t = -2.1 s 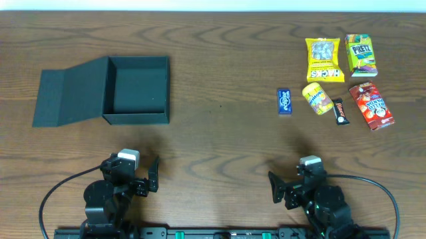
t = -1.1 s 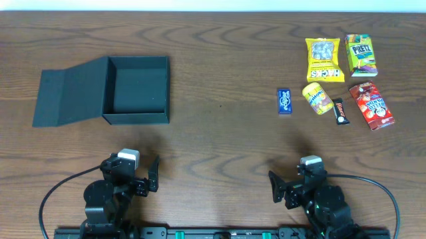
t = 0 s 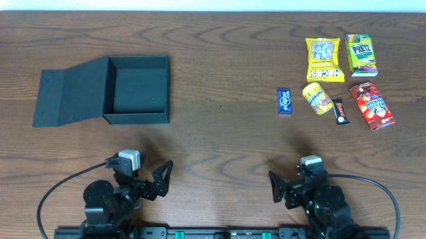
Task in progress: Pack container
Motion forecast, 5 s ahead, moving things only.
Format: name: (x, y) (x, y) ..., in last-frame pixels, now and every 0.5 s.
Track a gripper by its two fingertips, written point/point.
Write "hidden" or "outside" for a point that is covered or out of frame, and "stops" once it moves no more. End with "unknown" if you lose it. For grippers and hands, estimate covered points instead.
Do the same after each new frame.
dark box with hinged lid: (103, 91) (103, 91) (103, 91) (103, 91) (103, 91) (103, 91) (110, 87) (166, 73) (211, 75) (215, 78) (215, 78)
left gripper: (142, 152)/(171, 161) (128, 129)/(159, 135) (114, 83)/(148, 87) (136, 68)/(170, 70) (148, 76)/(177, 78) (157, 85)/(173, 86) (166, 89)/(177, 91) (202, 101)/(209, 111) (223, 120)/(224, 133) (220, 122)/(218, 142) (202, 112)/(211, 126)

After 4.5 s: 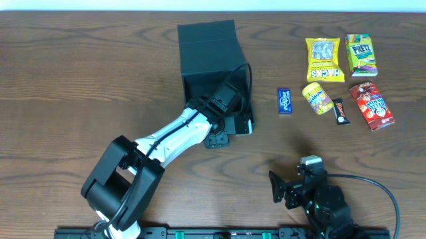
left gripper: (220, 122)/(218, 142) (202, 112)/(211, 126) (183, 102)/(203, 110) (173, 97)/(198, 101) (177, 100)/(195, 102) (176, 100)/(200, 102) (155, 99)/(186, 102) (131, 120)/(163, 121) (126, 125)/(158, 126) stops
right gripper: (270, 171)/(300, 167) (270, 171)/(300, 167) (270, 171)/(300, 167) (270, 171)/(300, 167) (270, 171)/(300, 167) (270, 171)/(300, 167) (270, 171)/(300, 167) (270, 171)/(300, 167) (270, 171)/(300, 167) (267, 160)/(298, 156) (265, 154)/(288, 154)

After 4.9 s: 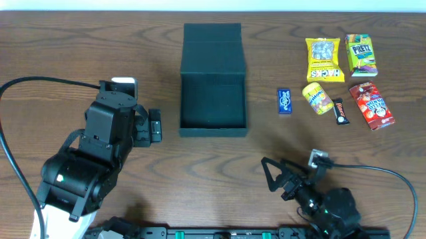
yellow Hacks candy bag: (324, 60) (324, 60) (324, 60) (324, 60) (324, 60) (324, 60) (324, 60) (324, 60) (324, 60) (329, 55) (329, 48)
right gripper: (263, 159)/(284, 160) (274, 136)/(303, 132) (295, 80)/(328, 82) (308, 58)/(341, 62) (310, 63)/(341, 67) (313, 66)/(336, 70) (315, 66)/(332, 70) (308, 63)/(337, 70) (311, 65)/(337, 72) (318, 64)/(333, 69) (320, 59)/(334, 64)

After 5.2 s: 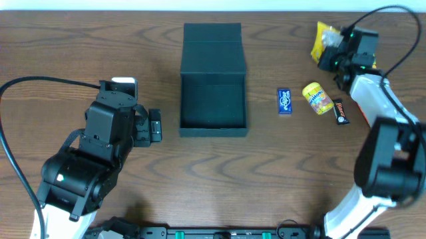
yellow Hacks candy bag: (329, 46) (273, 46) (208, 75) (201, 96) (200, 103) stops
right gripper: (320, 58)/(334, 62) (273, 65)/(286, 65) (210, 94)/(223, 88) (190, 115)/(204, 108) (183, 116)/(208, 108) (213, 96)/(242, 90) (246, 74)/(279, 71) (292, 55)/(324, 56) (327, 46)/(359, 51) (346, 55)/(374, 64) (351, 63)/(376, 72)

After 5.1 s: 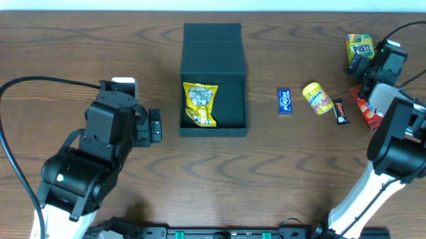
green Pretz box: (361, 55) (363, 53) (364, 52) (365, 51) (370, 41) (361, 17) (265, 44) (227, 86) (230, 103) (230, 107) (230, 108)
right gripper: (351, 64)/(376, 73) (350, 64)/(375, 72) (350, 66)/(374, 74) (353, 63)/(375, 70) (358, 55)/(381, 62) (350, 38)/(374, 43) (264, 63)/(287, 59) (220, 100)/(243, 91) (213, 113)/(240, 103) (212, 108)/(243, 96) (234, 81)/(263, 71)

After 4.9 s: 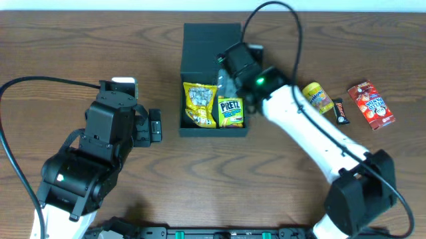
red Hello Panda box: (371, 106) hidden (371, 106) (371, 106) (371, 106) (370, 106) (370, 106) (369, 104) (328, 87) (286, 71) (237, 83)
right gripper: (219, 85)/(248, 73) (295, 65)/(326, 64) (349, 76)/(379, 77) (361, 96)/(390, 92) (353, 102)/(383, 94) (351, 102)/(381, 94) (355, 102)/(380, 94) (357, 96)/(380, 94) (315, 81)/(339, 78) (273, 65)/(298, 62) (225, 78)/(249, 72)

